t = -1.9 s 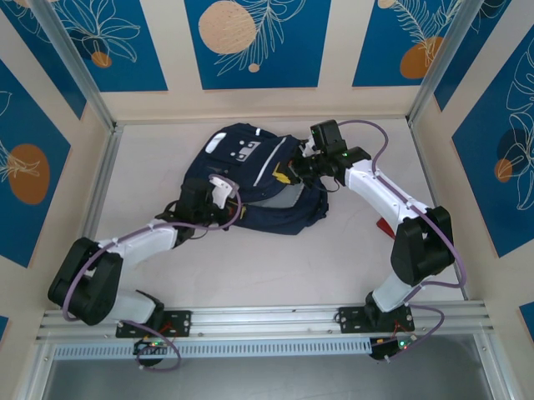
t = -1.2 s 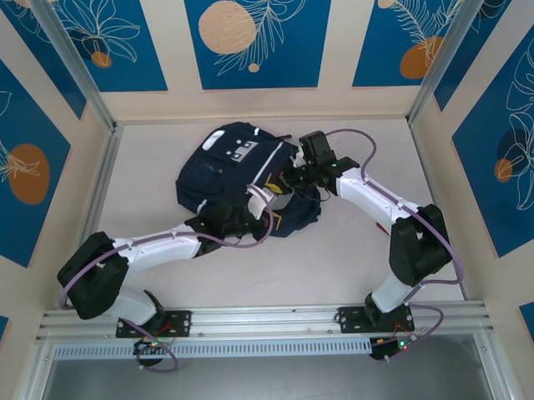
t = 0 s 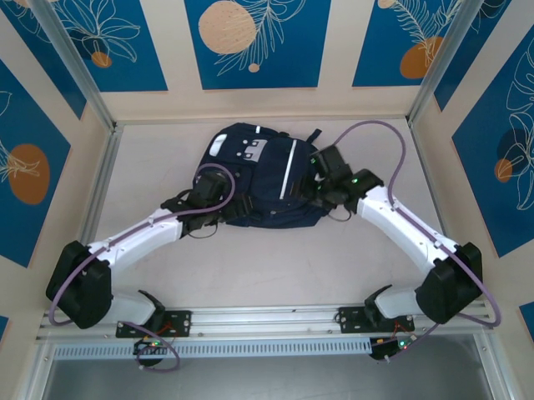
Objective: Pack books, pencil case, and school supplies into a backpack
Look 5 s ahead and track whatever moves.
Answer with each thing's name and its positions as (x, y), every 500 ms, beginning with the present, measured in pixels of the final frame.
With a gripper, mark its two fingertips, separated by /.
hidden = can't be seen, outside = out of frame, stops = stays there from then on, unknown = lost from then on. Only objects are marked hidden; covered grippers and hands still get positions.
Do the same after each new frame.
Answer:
navy blue backpack: (263, 177) (265, 177) (265, 176) (262, 171) (261, 170) (261, 170) (261, 170) (256, 173) (241, 177) (235, 177) (234, 178)
left gripper: (250, 202)/(251, 206) (236, 200)/(227, 212) (236, 202)/(214, 225) (238, 196)/(220, 221) (238, 192)/(228, 209) (241, 192)/(237, 200) (242, 192)/(239, 197) (227, 192)/(225, 196) (224, 203)/(217, 216) (224, 206)/(214, 225) (222, 205)/(213, 221)
right gripper: (293, 191)/(300, 202) (255, 208)/(264, 220) (240, 205)/(250, 216) (240, 197)/(245, 205) (242, 196)/(245, 203) (243, 196)/(246, 202) (275, 202)/(279, 209) (274, 211)/(277, 219) (246, 218)/(250, 225) (234, 220)/(239, 228) (238, 219)/(242, 226)

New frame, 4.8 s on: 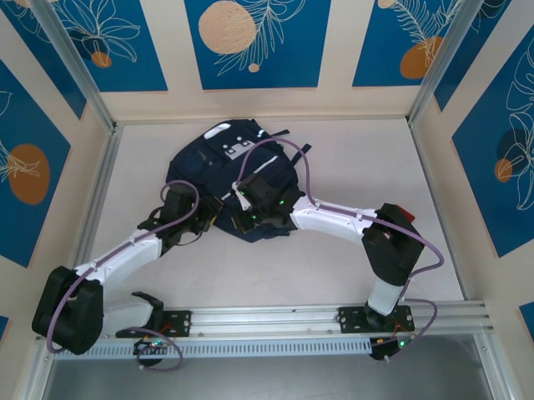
navy blue backpack: (234, 177) (234, 178) (233, 179) (235, 182) (240, 192) (234, 196) stops
left gripper: (223, 204)/(212, 223) (222, 207)/(215, 218) (221, 209)/(218, 214) (217, 210)/(214, 214) (203, 210)/(200, 214) (191, 215)/(186, 221) (204, 213)/(191, 231) (213, 219)/(201, 238) (212, 219)/(201, 237) (212, 219)/(200, 237) (209, 221)/(199, 235)
right gripper: (233, 221)/(237, 228) (246, 216)/(250, 223) (261, 208)/(265, 215) (279, 197)/(283, 204) (269, 224)/(273, 231) (245, 231)/(248, 237) (242, 229)/(245, 236) (242, 229)/(245, 236) (255, 215)/(259, 222) (268, 201)/(272, 207) (271, 200)/(275, 206)

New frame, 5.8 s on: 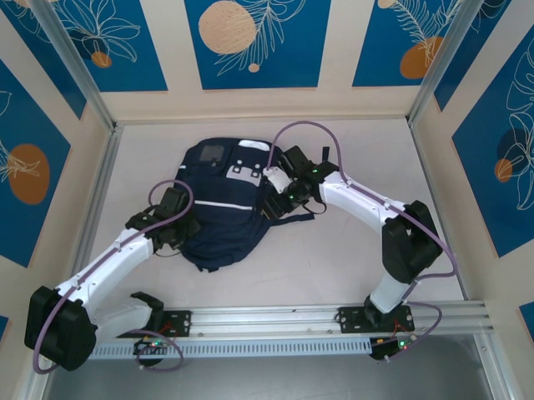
left gripper: (199, 227)/(195, 231) (196, 227)/(192, 231) (195, 227)/(191, 231) (194, 226)/(190, 230) (193, 226)/(189, 230) (206, 224)/(202, 229) (223, 221)/(219, 228) (221, 235)/(204, 240) (218, 229)/(208, 234) (217, 225)/(210, 229) (217, 221)/(211, 226)
right gripper: (264, 212)/(268, 217) (256, 221)/(261, 226) (258, 216)/(263, 221) (267, 200)/(271, 205) (253, 212)/(257, 218) (254, 210)/(257, 217) (260, 204)/(262, 211) (266, 198)/(267, 205) (266, 197)/(267, 203) (260, 198)/(262, 205) (253, 201)/(255, 207)

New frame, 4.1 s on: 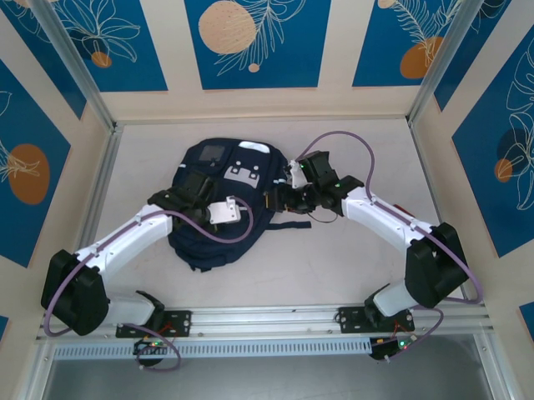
navy blue backpack: (225, 201) (224, 201) (224, 201) (223, 202) (223, 201) (227, 199) (235, 194) (241, 189) (241, 190) (261, 190) (265, 190)
left gripper: (217, 227)/(209, 232) (217, 224)/(210, 228) (217, 220)/(211, 225) (217, 217)/(212, 222) (218, 216)/(214, 221) (226, 212)/(222, 218) (221, 204)/(219, 210) (212, 199)/(210, 205) (214, 205)/(210, 211) (230, 203)/(225, 210) (238, 196)/(234, 203)
right gripper: (265, 197)/(267, 203) (259, 199)/(261, 206) (252, 201)/(254, 208) (245, 203)/(248, 210) (246, 209)/(248, 215) (253, 211)/(255, 217) (269, 203)/(271, 210) (280, 198)/(282, 204) (271, 209)/(274, 215) (244, 236)/(249, 242) (262, 215)/(265, 222)

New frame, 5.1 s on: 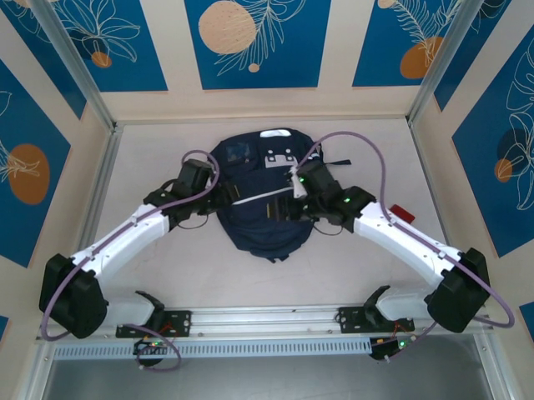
left gripper: (239, 194)/(235, 201) (271, 206)/(267, 214) (296, 214)/(292, 223) (294, 212)/(291, 220) (295, 212)/(292, 219) (286, 216)/(284, 222) (261, 221)/(258, 226) (232, 219)/(231, 224) stops
right gripper: (268, 208)/(270, 215) (291, 202)/(300, 211) (309, 197)/(325, 208) (308, 197)/(324, 208) (306, 195)/(317, 207) (300, 190)/(295, 198) (297, 192)/(294, 199) (299, 194)/(297, 198) stops

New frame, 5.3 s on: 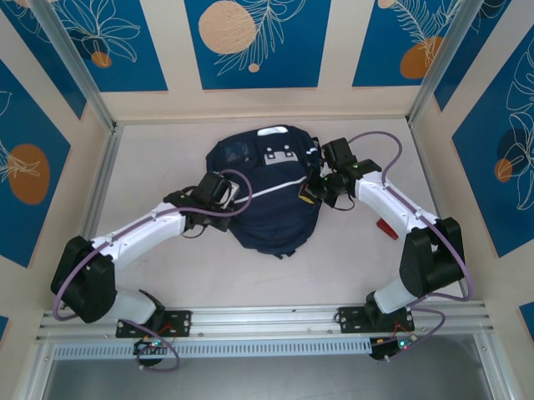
small red wallet: (395, 222) (395, 222) (395, 222) (379, 218) (363, 215) (353, 214) (347, 210) (346, 203) (346, 195) (337, 192) (302, 202)
left gripper: (233, 216)/(230, 222) (230, 209)/(228, 215) (229, 204)/(228, 209) (227, 205)/(227, 210) (226, 206)/(225, 211) (234, 204)/(233, 209) (250, 205)/(248, 210) (274, 209)/(270, 214) (280, 206)/(275, 211) (276, 197)/(271, 201) (270, 187)/(266, 191)
right gripper: (300, 192)/(299, 196) (312, 182)/(326, 192) (375, 198)/(395, 218) (365, 202)/(386, 219) (355, 205)/(378, 220) (351, 207)/(366, 218) (350, 206)/(358, 214) (352, 199)/(355, 204) (353, 192)/(355, 195) (344, 189)/(347, 194) (310, 199)/(313, 203)

